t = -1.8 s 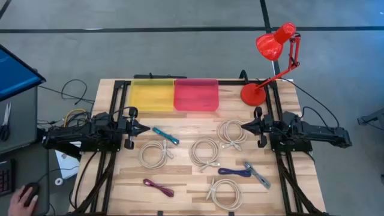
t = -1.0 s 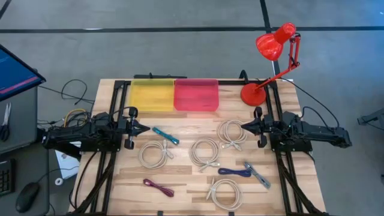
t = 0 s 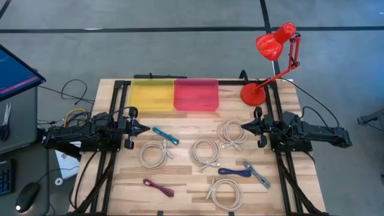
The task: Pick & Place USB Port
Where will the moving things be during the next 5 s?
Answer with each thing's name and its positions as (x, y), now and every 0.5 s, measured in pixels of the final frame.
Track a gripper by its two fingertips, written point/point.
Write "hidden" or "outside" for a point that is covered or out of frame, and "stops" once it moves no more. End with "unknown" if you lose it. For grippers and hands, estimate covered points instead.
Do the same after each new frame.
robot's left gripper: (150, 129)/(150, 129) (150, 129)/(150, 129) (150, 128)/(150, 129) (147, 124)/(147, 124) (157, 114)/(157, 114) (160, 107)/(160, 107) stops
robot's right gripper: (242, 126)/(242, 126) (242, 125)/(242, 125) (242, 125)/(242, 125) (244, 121)/(244, 121) (248, 113)/(248, 113) (248, 109)/(248, 109) (247, 114)/(247, 114) (242, 121)/(242, 121) (240, 129)/(244, 126) (238, 129)/(243, 125) (240, 127)/(241, 126)

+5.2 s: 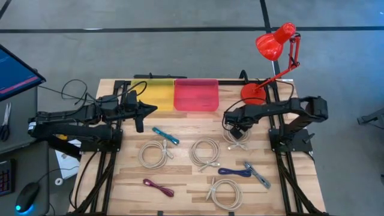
beige coiled cable: (236, 134) (234, 127) (231, 119) (226, 108) (221, 98) (208, 91) (195, 89) (191, 90) (194, 91) (196, 95) (196, 95)
robot's right gripper: (243, 125)/(244, 125) (242, 120)/(242, 119) (239, 110)/(240, 109) (235, 101)/(235, 100) (229, 91)/(230, 91) (216, 80)/(217, 79) (204, 80)/(205, 79) (201, 82)/(202, 82) (204, 84)/(205, 84) (202, 85)/(206, 83) (190, 82)/(194, 78)

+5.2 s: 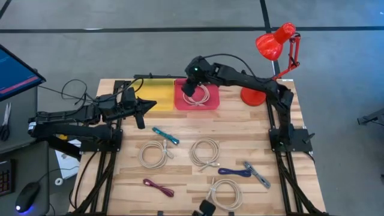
robot's right gripper: (186, 79)/(188, 76) (197, 78)/(198, 77) (207, 88)/(207, 88) (223, 104)/(223, 104) (235, 107)/(236, 107) (237, 109)/(237, 109) (244, 123)/(244, 123) (249, 131)/(249, 131) (258, 142)/(258, 142) (267, 157)/(267, 157) (267, 169)/(269, 167)

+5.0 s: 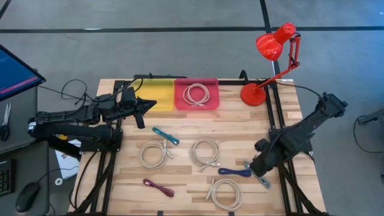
grey bundled USB cable: (257, 175) hidden hidden hidden (257, 173) (258, 168) (259, 162) (251, 141) (232, 121) (218, 108) (201, 106)
robot's right gripper: (267, 169)/(269, 167) (262, 175)/(269, 169) (256, 182)/(264, 175) (263, 186)/(269, 179) (263, 188)/(268, 182) (265, 186)/(266, 185) (267, 176)/(268, 176) (255, 150)/(255, 149) (234, 131)/(234, 130) (220, 116)/(220, 115) (202, 114)/(202, 114)

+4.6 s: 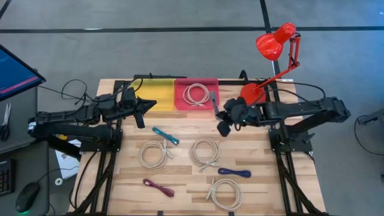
grey bundled USB cable: (215, 106) (198, 106) (181, 107) (172, 109) (168, 110) (168, 110) (167, 110) (164, 108) (155, 101) (147, 91) (146, 86)
robot's left gripper: (156, 101)/(156, 102) (156, 101)/(157, 102) (164, 106)/(164, 109) (166, 104)/(167, 108) (165, 103)/(166, 107) (165, 102)/(166, 106) (169, 104)/(169, 105) (167, 104)/(167, 105) (154, 95)/(155, 96) (147, 89)/(148, 89) (148, 84)/(148, 85)
robot's right gripper: (216, 115)/(217, 114) (199, 115)/(199, 115) (182, 114)/(183, 114) (172, 118)/(172, 118) (170, 123)/(170, 122) (168, 121)/(169, 121) (169, 121)/(169, 121) (172, 124)/(173, 118) (190, 113)/(192, 106) (211, 103)/(213, 98) (224, 99)/(224, 99)

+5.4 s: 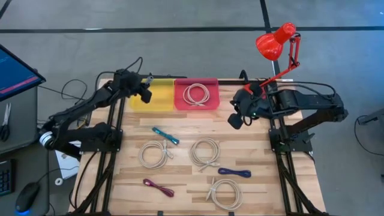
grey bundled USB cable: (148, 85) (148, 92) (154, 97) stops
robot's left gripper: (148, 85)/(149, 85) (151, 88)/(151, 88) (151, 86)/(154, 88) (156, 81)/(156, 82) (153, 86)/(153, 86) (155, 99)/(155, 99) (157, 108)/(157, 108) stops
robot's right gripper: (230, 102)/(230, 102) (231, 104)/(231, 104) (231, 104)/(231, 104) (231, 103)/(231, 103) (231, 102)/(231, 102) (229, 107)/(229, 107) (228, 114)/(228, 114) (228, 110)/(228, 110) (223, 117)/(223, 117) (231, 133)/(231, 133) (241, 154)/(241, 154)

